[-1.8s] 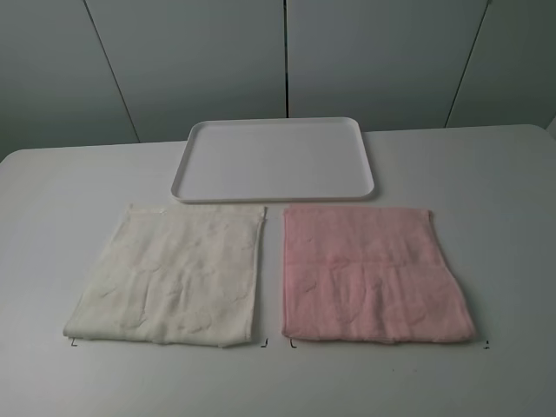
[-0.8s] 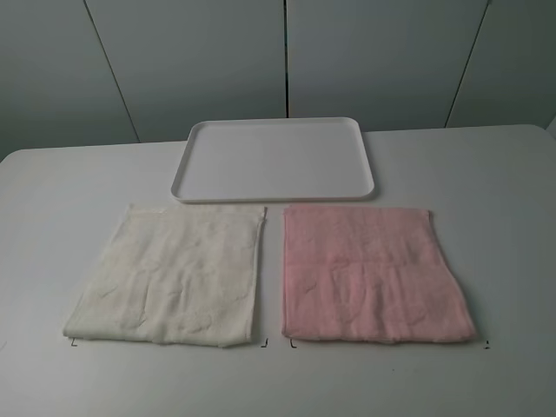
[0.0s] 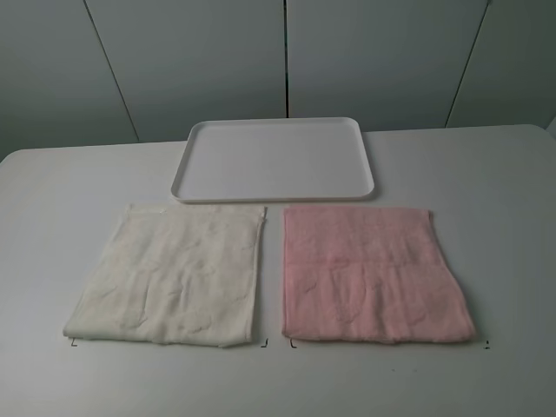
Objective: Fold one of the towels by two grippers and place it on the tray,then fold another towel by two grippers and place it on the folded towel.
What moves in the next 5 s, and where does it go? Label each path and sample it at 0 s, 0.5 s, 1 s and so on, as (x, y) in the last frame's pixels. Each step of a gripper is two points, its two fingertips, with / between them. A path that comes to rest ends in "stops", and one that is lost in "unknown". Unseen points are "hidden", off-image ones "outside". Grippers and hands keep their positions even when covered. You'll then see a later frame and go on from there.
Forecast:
left gripper: outside outside outside outside outside outside outside (50, 303)/(46, 246) (43, 360)/(50, 301) (48, 361)/(59, 303) (50, 364)/(65, 306)
right gripper: outside outside outside outside outside (505, 179)/(526, 121) (381, 246)/(401, 171) (336, 301)/(341, 221) (328, 321)/(331, 244) (318, 353)/(320, 279) (281, 376)/(285, 304)

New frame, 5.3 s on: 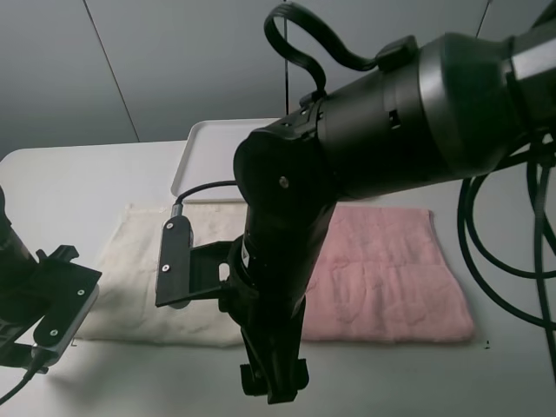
cream towel: (174, 276) (174, 276) (174, 276) (174, 276) (174, 277) (176, 279) (176, 277) (177, 278) (185, 266) (191, 245) (196, 239)
left gripper: (50, 369)/(68, 311) (57, 368)/(71, 314) (58, 367)/(72, 314) (58, 367)/(72, 314) (58, 367)/(72, 314) (59, 366)/(72, 314) (65, 351)/(74, 320) (80, 323)/(81, 317) (92, 290)/(94, 284) (104, 249)/(106, 240) (116, 229)/(117, 216)
right gripper: (254, 389)/(259, 317) (235, 383)/(243, 315) (228, 388)/(236, 320) (238, 395)/(243, 326) (237, 389)/(241, 331) (233, 351)/(235, 342) (231, 342)/(233, 335) (232, 341)/(233, 334) (234, 311)/(236, 304) (240, 263)/(242, 256) (248, 241)/(251, 235)

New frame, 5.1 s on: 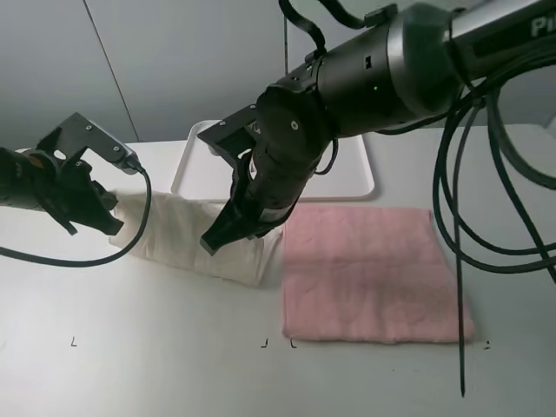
cream towel: (196, 238) (196, 241) (196, 242) (196, 242) (196, 242) (196, 242) (187, 245) (163, 255) (158, 257) stops
left gripper: (118, 226)/(119, 212) (127, 221)/(129, 198) (126, 203)/(141, 198) (106, 206)/(142, 213) (92, 216)/(137, 223) (87, 223)/(132, 230) (72, 236)/(119, 242) (42, 257)/(94, 262) (41, 259)/(92, 265) stops
right gripper: (249, 237)/(252, 231) (243, 236)/(264, 219) (234, 231)/(290, 199) (231, 238)/(296, 206) (230, 246)/(290, 216) (228, 247)/(288, 218) (224, 253)/(281, 227) (216, 266)/(268, 247) (204, 265)/(256, 251) (205, 265)/(248, 255) (208, 267)/(240, 260)

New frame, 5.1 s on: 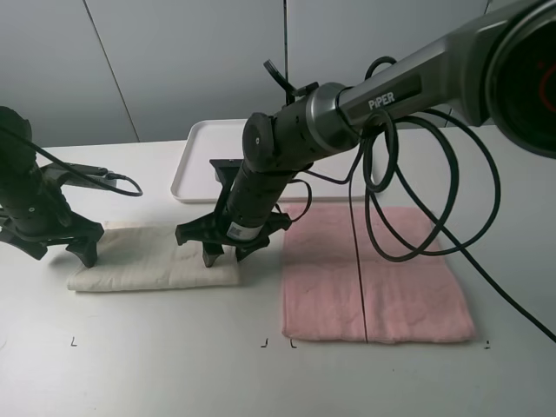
cream towel: (158, 257) (159, 258) (155, 253) (133, 250) (124, 254) (121, 259) stops
left gripper: (40, 259)/(90, 267) (41, 258)/(92, 266) (43, 257)/(94, 264) (43, 256)/(95, 263) (43, 256)/(95, 263) (43, 256)/(95, 262) (43, 256)/(95, 262) (44, 257)/(95, 262) (45, 255)/(96, 259) (38, 214)/(91, 218) (30, 173)/(84, 178)
right gripper: (208, 267)/(239, 261) (219, 267)/(227, 263) (212, 249)/(218, 245) (166, 228)/(173, 225) (135, 232)/(142, 231) (120, 251)/(127, 251) (112, 245)/(118, 246) (110, 243)/(116, 244) (111, 253)/(117, 254) (100, 247)/(114, 251) (84, 237)/(109, 246)

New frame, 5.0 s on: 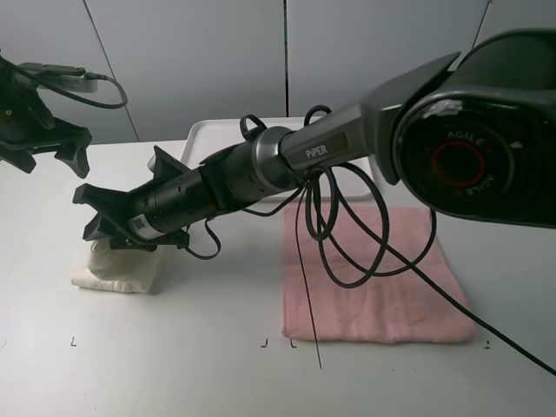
cream towel: (117, 258) (113, 254) (113, 254) (113, 254) (113, 254) (110, 255) (135, 216) (208, 149) (245, 149) (268, 150) (269, 149)
left gripper: (30, 173)/(84, 178) (31, 172)/(86, 177) (32, 172)/(87, 177) (34, 173)/(88, 178) (36, 172)/(89, 178) (36, 172)/(89, 177) (36, 173)/(89, 178) (35, 175)/(89, 179) (37, 177)/(90, 181) (42, 177)/(93, 181) (55, 175)/(104, 179)
right gripper: (84, 239)/(109, 248) (79, 218)/(122, 232) (122, 232)/(170, 243) (122, 239)/(168, 251) (125, 245)/(165, 256) (131, 249)/(150, 254) (158, 210)/(165, 212) (226, 142)/(233, 144) (245, 130)/(272, 144) (267, 119)/(309, 135) (301, 105)/(353, 109)

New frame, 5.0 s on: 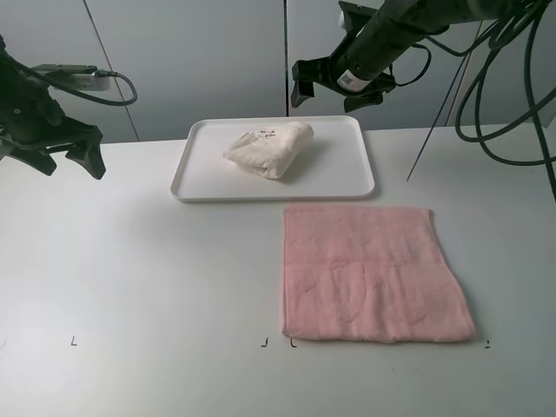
left gripper: (50, 175)/(99, 179) (134, 191)/(174, 207) (199, 222)/(226, 238) (243, 257)/(264, 269) (260, 275)/(282, 284) (265, 287)/(287, 299) (275, 310)/(291, 329) (281, 322)/(286, 358) (286, 329)/(285, 375) stops
right gripper: (293, 107)/(345, 111) (395, 127)/(458, 130) (441, 166)/(486, 161) (465, 213)/(485, 175) (494, 276)/(483, 202) (513, 327)/(487, 246) (515, 346)/(498, 266) (514, 349)/(498, 271) (512, 353)/(495, 275) (510, 358)/(490, 281) (509, 361)/(488, 283)

